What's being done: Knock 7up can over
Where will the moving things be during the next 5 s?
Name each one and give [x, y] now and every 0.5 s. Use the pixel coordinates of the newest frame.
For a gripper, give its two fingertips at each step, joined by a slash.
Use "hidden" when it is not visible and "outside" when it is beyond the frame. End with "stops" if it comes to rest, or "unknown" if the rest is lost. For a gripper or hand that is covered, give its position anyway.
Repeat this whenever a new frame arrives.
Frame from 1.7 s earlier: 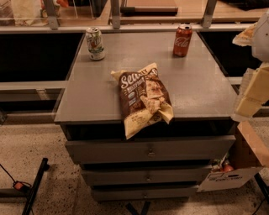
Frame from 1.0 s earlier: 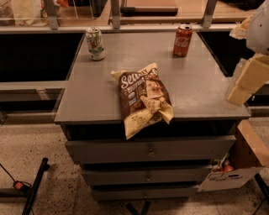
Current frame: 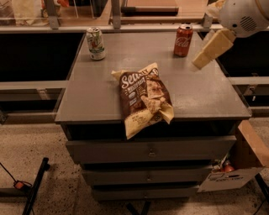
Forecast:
robot gripper with yellow fingers: [194, 68]/[207, 10] [182, 65]/[199, 8] [165, 59]/[182, 8] [147, 52]/[164, 9] [133, 45]/[155, 9] [123, 45]/[145, 13] [114, 46]/[137, 18] [107, 48]/[128, 21] [103, 49]/[123, 22] [100, 51]/[119, 24] [98, 54]/[116, 26]

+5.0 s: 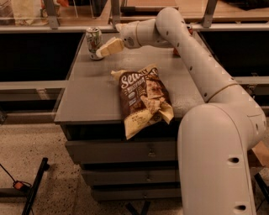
white and green 7up can: [95, 44] [95, 44] [95, 44] [95, 44] [94, 44] [95, 41] [98, 36] [103, 32] [112, 35] [118, 40] [119, 46]
robot gripper with yellow fingers: [98, 54]/[116, 26] [94, 56]/[113, 28] [90, 56]/[109, 30] [86, 56]/[105, 32] [86, 50]/[99, 36] [89, 45]/[100, 33] [93, 40]/[103, 28] [98, 37]/[106, 24] [107, 41]/[113, 28] [113, 45]/[118, 33] [114, 52]/[119, 39]

